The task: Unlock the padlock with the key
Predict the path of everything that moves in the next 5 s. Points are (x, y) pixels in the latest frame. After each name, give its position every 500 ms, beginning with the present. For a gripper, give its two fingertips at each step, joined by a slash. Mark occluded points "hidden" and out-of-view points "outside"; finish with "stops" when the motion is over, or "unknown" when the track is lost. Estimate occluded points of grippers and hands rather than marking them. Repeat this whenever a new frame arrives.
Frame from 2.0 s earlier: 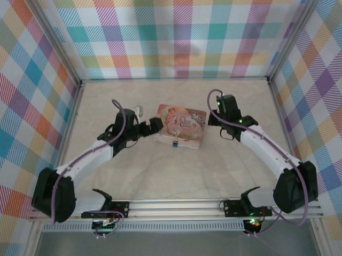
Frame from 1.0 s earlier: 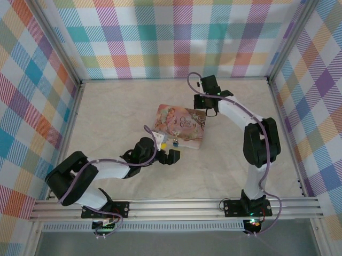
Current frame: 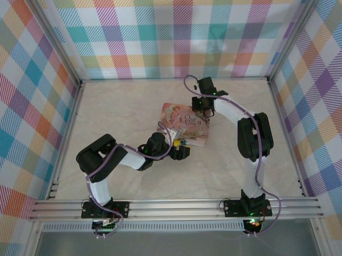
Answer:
pink illustrated tin box: (184, 124) (189, 125) (190, 125) (191, 125) (191, 125) (189, 124) (185, 123) (180, 121) stops
small blue padlock: (183, 142) (185, 142) (185, 142) (185, 142) (186, 142) (186, 141) (183, 139) (178, 137) (176, 137) stops
robot's left gripper: (181, 143)/(191, 149) (184, 142)/(194, 148) (185, 142)/(194, 147) (185, 143)/(193, 147) (184, 142)/(193, 146) (186, 142)/(194, 147) (183, 140)/(191, 144) (180, 138)/(187, 141) (180, 139)/(185, 141) (177, 141)/(181, 142) (175, 138)/(179, 139)
robot's right gripper: (196, 105)/(196, 105) (195, 105)/(195, 105) (195, 104)/(195, 104) (194, 104)/(194, 104) (216, 101)/(216, 101) (222, 119)/(222, 119) (215, 116)/(215, 116) (209, 112)/(209, 113) stops

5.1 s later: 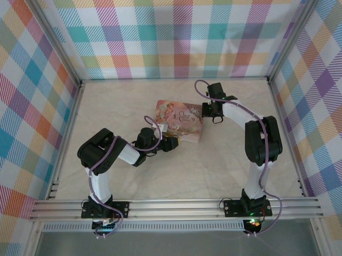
small blue padlock: (173, 137) (174, 137) (173, 136) (172, 136) (171, 136) (171, 135) (171, 134) (170, 135) (168, 135) (167, 134) (166, 131)
robot's right gripper: (207, 112)/(207, 112) (206, 112)/(206, 112) (205, 113)/(205, 113) (205, 112)/(205, 112) (205, 112)/(205, 112) (205, 113)/(205, 113) (204, 113)/(204, 113) (203, 113)/(203, 113) (203, 113)/(203, 113) (202, 113)/(203, 113) (201, 108)/(201, 108)

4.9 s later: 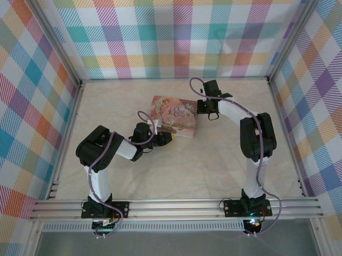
pink illustrated tin box: (173, 117) (176, 117) (179, 117) (179, 116) stops
small blue padlock: (166, 132) (168, 131) (172, 130) (174, 128) (176, 126) (177, 125) stops
small silver key: hidden hidden hidden hidden (206, 127) (197, 132) (189, 135) (184, 134) stops
robot's left gripper: (173, 136)/(174, 136) (174, 137)/(175, 137) (176, 134)/(177, 133) (178, 131)/(179, 130) (178, 130)/(179, 129) stops
robot's right gripper: (201, 109)/(201, 109) (207, 114)/(207, 114) (216, 119)/(216, 119) (213, 121)/(213, 121) (208, 124)/(208, 124) (197, 135)/(197, 135) (191, 138)/(191, 138) (186, 137)/(186, 137) (184, 136)/(184, 136) stops

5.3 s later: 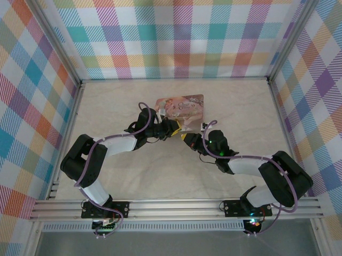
small silver key: (182, 135) (181, 134) (181, 132) (181, 131) (180, 130) (180, 129) (180, 129) (179, 128) (178, 128) hidden hidden
robot's left gripper: (180, 128)/(181, 127) (180, 129)/(181, 128) (180, 128)/(181, 127) (181, 127)/(181, 126) (180, 126)/(181, 125) (180, 125)/(180, 124) (180, 125)/(181, 124) (180, 125)/(181, 124) (179, 125)/(180, 124) (179, 133)/(180, 132) (178, 137)/(179, 136)
robot's right gripper: (183, 136)/(183, 137) (182, 135)/(182, 135) (183, 134)/(183, 134) (182, 133)/(182, 133) (182, 132)/(182, 132) (182, 131)/(182, 131) (182, 130)/(182, 130) (181, 128)/(181, 128) (180, 128)/(180, 128) (184, 132)/(184, 135) (195, 141)/(198, 144)

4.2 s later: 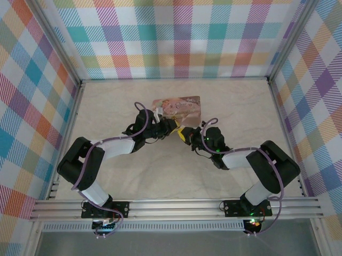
pink illustrated tin box: (176, 114) (178, 117) (179, 121) stops
small blue padlock: (176, 124) (176, 128) (176, 132) (176, 133) hidden hidden hidden (175, 140) (175, 143) stops
robot's left gripper: (178, 127)/(179, 126) (179, 137)/(180, 136) (178, 138)/(179, 137) (178, 138)/(179, 137) (178, 138)/(179, 137) (178, 138)/(179, 137) (177, 138)/(179, 137) (172, 144)/(178, 140) (167, 143)/(173, 138) (157, 138)/(164, 133) (147, 127)/(157, 120)
robot's right gripper: (180, 130)/(180, 130) (190, 136)/(192, 140) (195, 146)/(199, 148) (184, 148)/(189, 147) (177, 144)/(183, 142) (176, 143)/(181, 141) (178, 141)/(178, 141) (178, 145)/(178, 145) (178, 149)/(178, 149) stops

